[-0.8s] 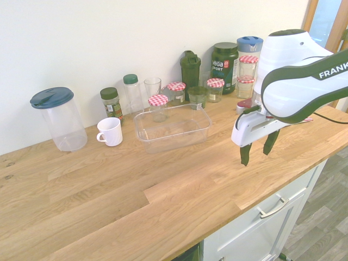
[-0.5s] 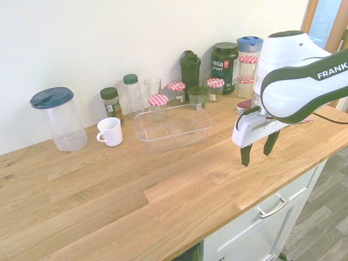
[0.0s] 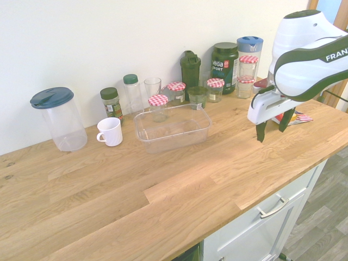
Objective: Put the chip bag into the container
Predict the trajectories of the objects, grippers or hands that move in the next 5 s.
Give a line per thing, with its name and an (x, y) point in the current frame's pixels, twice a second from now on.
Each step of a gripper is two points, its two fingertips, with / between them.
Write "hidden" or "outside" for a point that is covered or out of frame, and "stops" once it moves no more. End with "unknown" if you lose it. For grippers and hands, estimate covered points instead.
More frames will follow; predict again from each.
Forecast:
red and silver chip bag: (290, 116) (290, 116) (290, 116) (291, 116) (291, 117) (286, 115) (269, 106) (251, 96) (220, 93) (183, 99) (173, 114)
robot gripper: (261, 141)/(282, 131) (271, 131)/(290, 120) (279, 125)/(297, 113) (282, 126)/(298, 115) (287, 125)/(293, 120) (286, 122)/(288, 120) (270, 104)/(273, 102) (255, 86)/(257, 83) (222, 78)/(225, 76) (182, 83)/(185, 81) (169, 99)/(173, 97)

